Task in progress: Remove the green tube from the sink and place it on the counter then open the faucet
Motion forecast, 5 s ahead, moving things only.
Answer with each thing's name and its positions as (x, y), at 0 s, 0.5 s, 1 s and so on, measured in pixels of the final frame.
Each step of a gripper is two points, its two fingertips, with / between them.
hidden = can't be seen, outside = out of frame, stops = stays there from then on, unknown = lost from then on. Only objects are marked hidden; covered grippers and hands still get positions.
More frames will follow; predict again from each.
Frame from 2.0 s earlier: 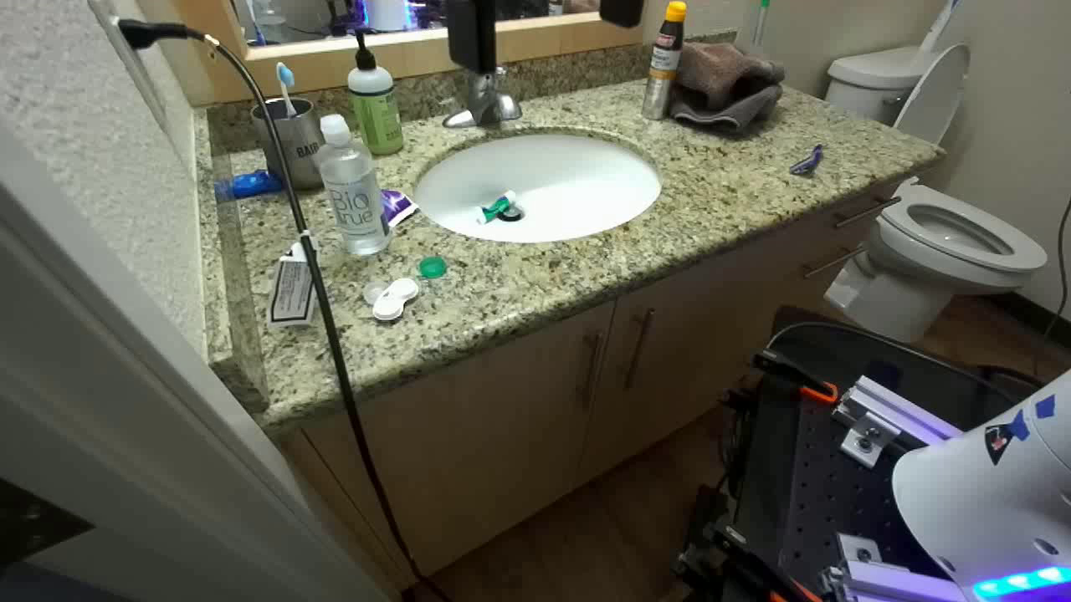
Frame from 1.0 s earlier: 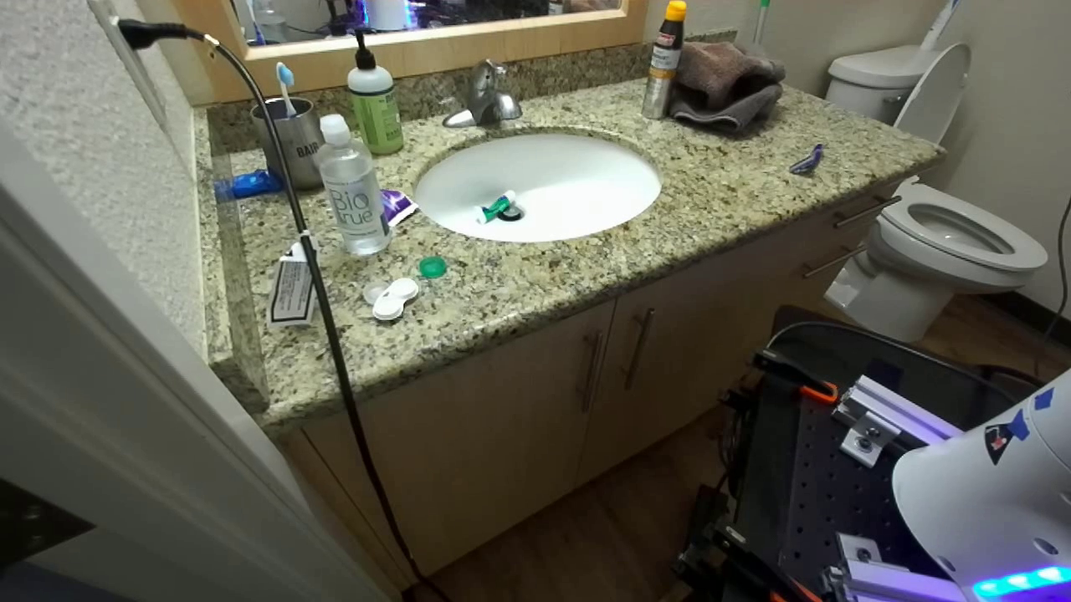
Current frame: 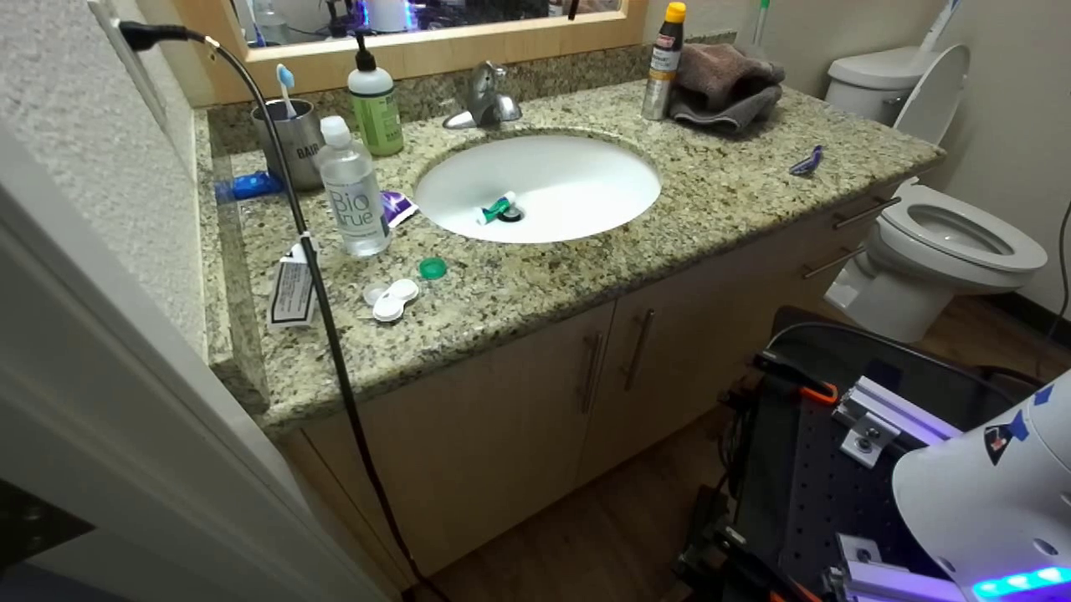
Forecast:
gripper: (566, 9)/outside (583, 94)/(523, 84) (585, 136)/(528, 133) (567, 152)/(512, 148) (536, 162)/(488, 153) (542, 162)/(498, 153) (538, 186)/(495, 178) (533, 192)/(490, 185) (517, 206)/(478, 196) (520, 207)/(481, 197) (536, 207)/(497, 203)

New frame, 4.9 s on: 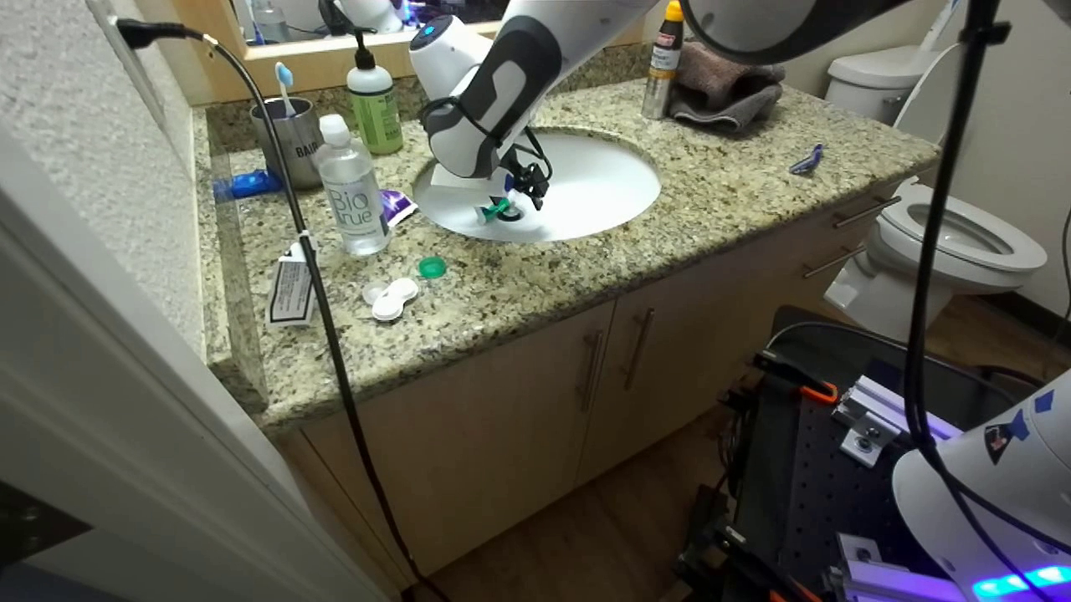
gripper: (537, 206)/(498, 202) (531, 204)/(490, 207) (532, 196)/(490, 202) (518, 212)/(476, 215) (508, 218)/(465, 216) (508, 218)/(466, 214) (508, 220)/(466, 216) (513, 200)/(471, 202) (521, 210)/(479, 211) (521, 210)/(479, 211) (520, 211)/(498, 211)

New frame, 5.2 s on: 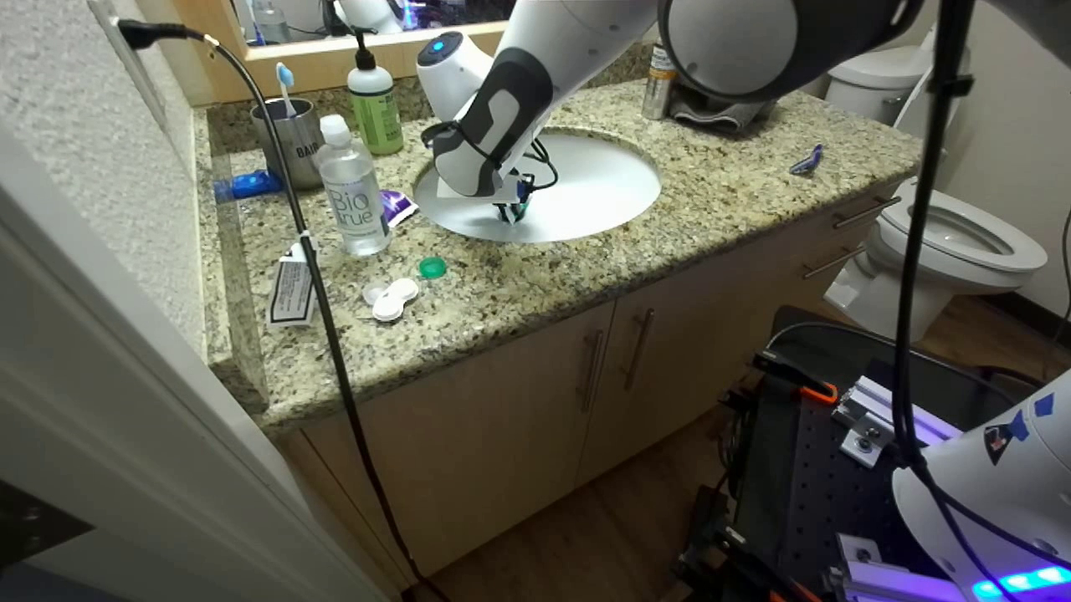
green toothpaste tube: (517, 209) (522, 210) (524, 231) (496, 232) (485, 168) (497, 110) (562, 108) (656, 105) (695, 128) (730, 150) (730, 166)
gripper: (517, 210)/(503, 210) (518, 211)/(515, 211) (516, 236)/(513, 237) (494, 251)/(490, 253) (482, 170)/(478, 170) (490, 78)/(484, 78) (560, 94)/(555, 92) (656, 90)/(653, 88) (684, 117)/(682, 114) (735, 131)/(734, 128) (707, 168)/(706, 166)

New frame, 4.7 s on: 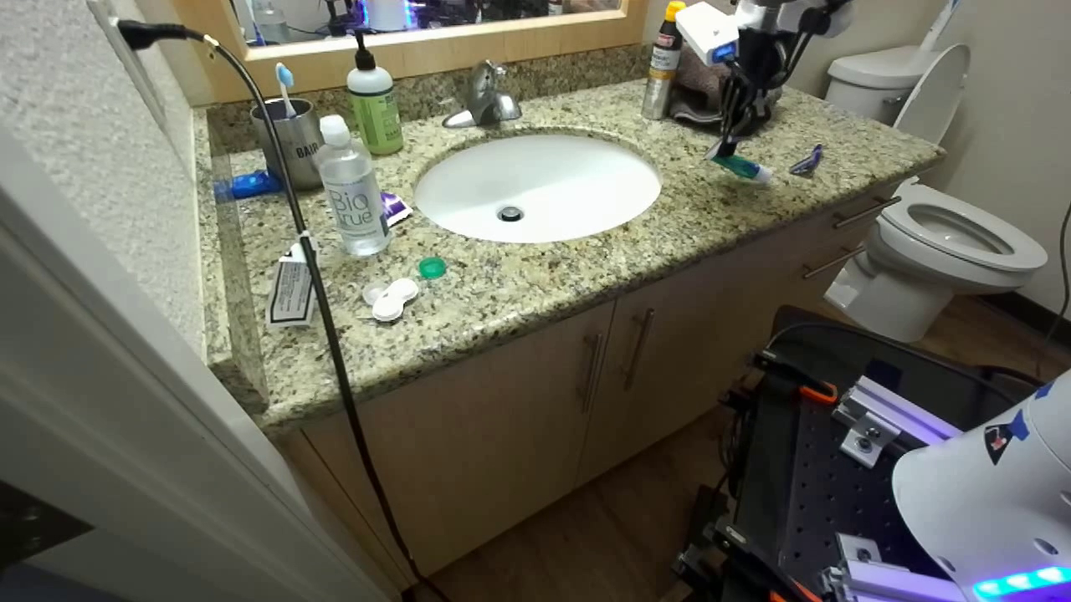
green toothpaste tube: (740, 166) (722, 167) (703, 168) (693, 169) stops
gripper: (725, 153)/(724, 151) (702, 162)/(701, 159) (678, 174)/(669, 162) (648, 122)/(623, 102) (558, 52)/(528, 11) (503, 28)/outside (489, 42)/outside (507, 57)/(523, 18) (503, 68)/(524, 34) (495, 91)/(525, 64) (496, 83)/(532, 64)

